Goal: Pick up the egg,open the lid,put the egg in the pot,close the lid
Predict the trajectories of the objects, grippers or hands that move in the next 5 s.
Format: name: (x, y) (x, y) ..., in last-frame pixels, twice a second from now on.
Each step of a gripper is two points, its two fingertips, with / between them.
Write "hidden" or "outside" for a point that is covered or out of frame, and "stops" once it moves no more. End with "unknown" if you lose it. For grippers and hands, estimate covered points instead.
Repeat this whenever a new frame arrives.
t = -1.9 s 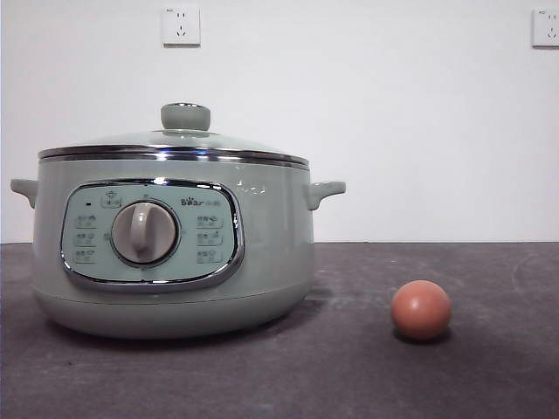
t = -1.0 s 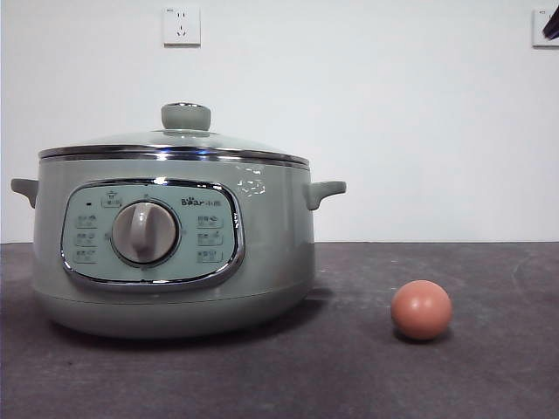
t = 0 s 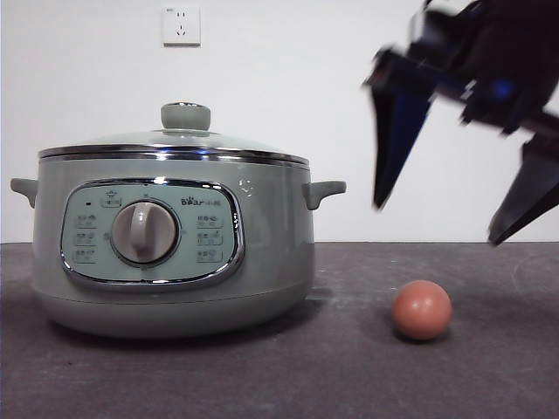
brown egg: (421, 310) (418, 310) (415, 307) (505, 179) (543, 144) (540, 142) (437, 78) (284, 85) hidden hidden hidden
glass pot lid with knob: (174, 137) (174, 137) (174, 137) (174, 137) (174, 137) (174, 135) (154, 39) hidden hidden hidden hidden
left gripper: outside outside outside (93, 48)/(141, 14) (166, 113)/(218, 102) (171, 123)/(214, 120) outside outside outside outside outside
right gripper: (377, 207)/(493, 242) (372, 301)/(451, 315) (383, 311)/(443, 319) (473, 183)/(533, 190) (514, 149)/(557, 157) (511, 146)/(557, 154) (411, 72)/(452, 98) (260, 75)/(301, 105) (179, 167)/(221, 187) (161, 216)/(213, 232) (228, 126)/(279, 138)

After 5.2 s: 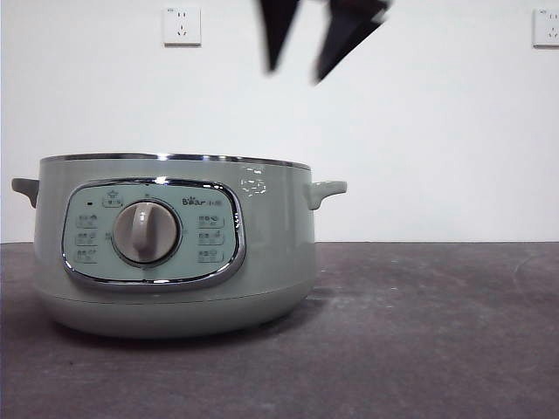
glass pot lid with knob: hidden (141, 18) (162, 75) (176, 125) (174, 133) (175, 137) stops
left gripper: outside outside (156, 46)/(202, 42) (171, 106)/(216, 103) (169, 119)/(213, 116) (170, 124)/(215, 120) (156, 77)/(229, 57) outside (0, 65)/(43, 47) (0, 50)/(17, 32) outside
right gripper: (271, 71)/(318, 80) outside outside outside outside outside outside outside (471, 69)/(478, 79) (473, 73)/(481, 83) (474, 75)/(482, 86)

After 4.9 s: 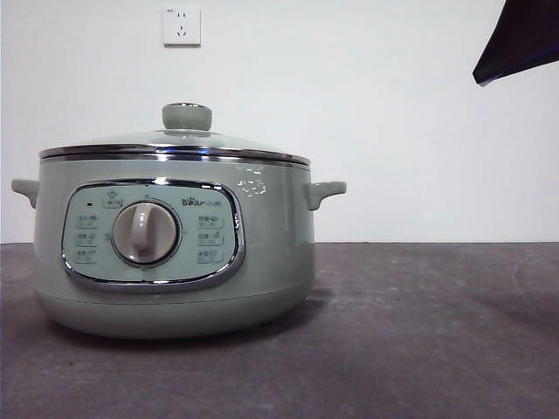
right gripper: (474, 75)/(482, 86) (473, 76)/(481, 86) (477, 76)/(485, 86) (516, 70)/(524, 81) outside outside outside outside outside outside outside

